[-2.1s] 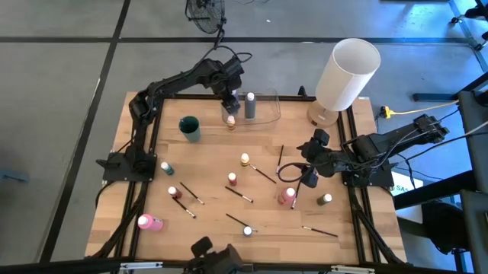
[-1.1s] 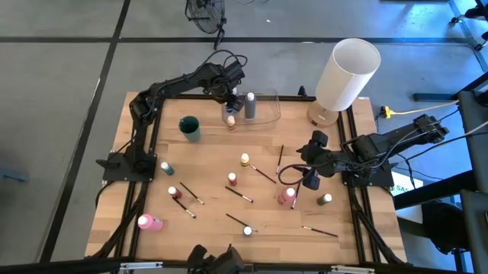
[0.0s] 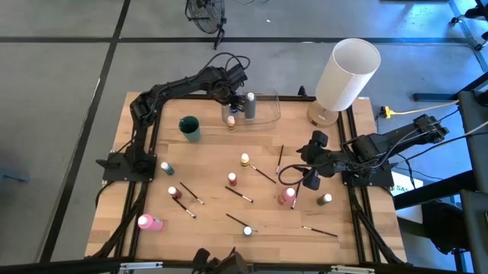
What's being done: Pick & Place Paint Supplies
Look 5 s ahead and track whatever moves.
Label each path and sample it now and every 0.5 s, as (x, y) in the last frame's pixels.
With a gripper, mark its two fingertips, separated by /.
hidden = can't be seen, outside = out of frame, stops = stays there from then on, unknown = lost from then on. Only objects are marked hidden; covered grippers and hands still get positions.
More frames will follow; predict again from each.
robot's left gripper: (230, 104)/(236, 106) (228, 109)/(234, 112) (229, 110)/(235, 113) (228, 110)/(233, 113) (229, 112)/(234, 115) (229, 112)/(234, 115) (229, 112)/(234, 115) (229, 117)/(235, 120) stops

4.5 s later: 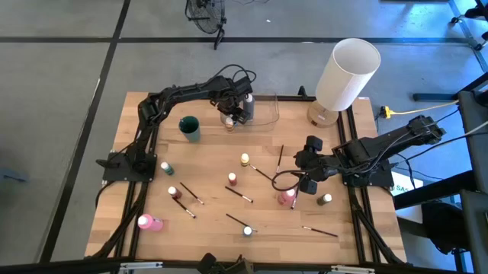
robot's left gripper: (231, 115)/(237, 119) (230, 115)/(236, 119) (232, 115)/(237, 120) (232, 115)/(238, 120) (234, 112)/(242, 118) (228, 105)/(236, 112) (223, 94)/(230, 104) (211, 97)/(215, 111) (195, 111)/(196, 125) (199, 127)/(199, 141) (201, 134)/(201, 148)
robot's right gripper: (291, 173)/(294, 158) (291, 173)/(294, 158) (292, 173)/(294, 158) (292, 174)/(295, 158) (292, 174)/(295, 158) (292, 174)/(295, 158) (300, 171)/(303, 155) (321, 172)/(323, 157) (316, 178)/(315, 164) (305, 179)/(307, 165) (310, 173)/(311, 160)

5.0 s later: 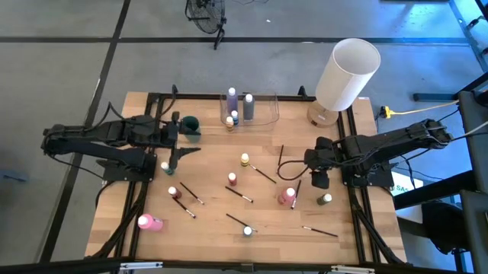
robot's left gripper: (201, 134)/(201, 148) (202, 137)/(201, 151) (203, 138)/(202, 151) (210, 141)/(209, 154) (210, 143)/(209, 156) stops
robot's right gripper: (310, 173)/(311, 160) (313, 172)/(315, 158) (314, 174)/(316, 161) (315, 179)/(316, 165) (315, 180)/(316, 166) (315, 181)/(317, 168) (316, 185)/(318, 172) (317, 185)/(319, 172) (316, 183)/(319, 170) (317, 183)/(318, 169) (315, 187)/(316, 174)

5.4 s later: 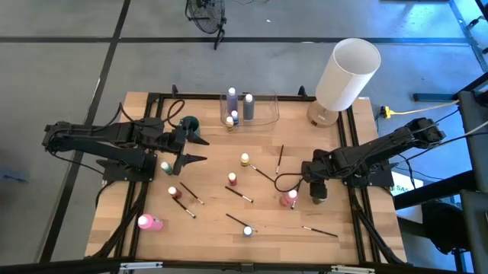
robot's right gripper: (311, 185)/(312, 172) (313, 189)/(315, 177) (307, 183)/(308, 170) (312, 171)/(316, 158) (311, 176)/(315, 165) (311, 180)/(315, 168) (312, 181)/(316, 170) stops

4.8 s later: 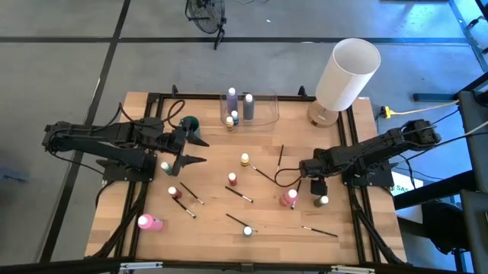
black-handled paintbrush: hidden hidden hidden hidden (326, 177) (325, 171) hidden hidden hidden hidden (252, 154)
robot's left gripper: (209, 146)/(207, 159) (209, 147)/(206, 161) (209, 147)/(206, 160) (209, 147)/(206, 161) (209, 147)/(207, 160) (209, 147)/(207, 160) (210, 145)/(207, 159) (210, 145)/(207, 159) (218, 145)/(215, 159) (236, 145)/(233, 160) (248, 147)/(246, 161)
robot's right gripper: (313, 183)/(314, 170) (313, 183)/(314, 173) (313, 179)/(313, 176) (313, 178)/(313, 177) (314, 176)/(314, 176) (311, 168)/(311, 168) (302, 161)/(302, 161) (297, 152)/(297, 152) (274, 140)/(274, 140) (255, 148)/(255, 148) (248, 156)/(248, 156)

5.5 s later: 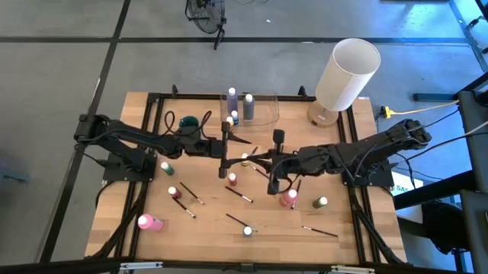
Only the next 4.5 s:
black-handled paintbrush: (251, 155) (249, 155) (249, 154) (249, 155) (249, 155) (250, 153) (249, 152) (240, 147) (220, 137) (204, 129)
robot's left gripper: (251, 144)/(250, 159) (254, 142)/(254, 157) (254, 144)/(253, 159) (255, 145)/(254, 158) (255, 147)/(254, 156) (255, 150)/(255, 152) (255, 150)/(255, 151) (247, 140)/(248, 142) (221, 123)/(222, 124) (209, 125)/(209, 127)
robot's right gripper: (247, 158)/(247, 158) (246, 156)/(246, 156) (246, 155)/(246, 155) (246, 157)/(246, 157) (246, 157)/(246, 157) (243, 156)/(243, 156) (245, 156)/(246, 150) (267, 160)/(275, 147) (293, 187)/(302, 175) (302, 172)/(311, 159)

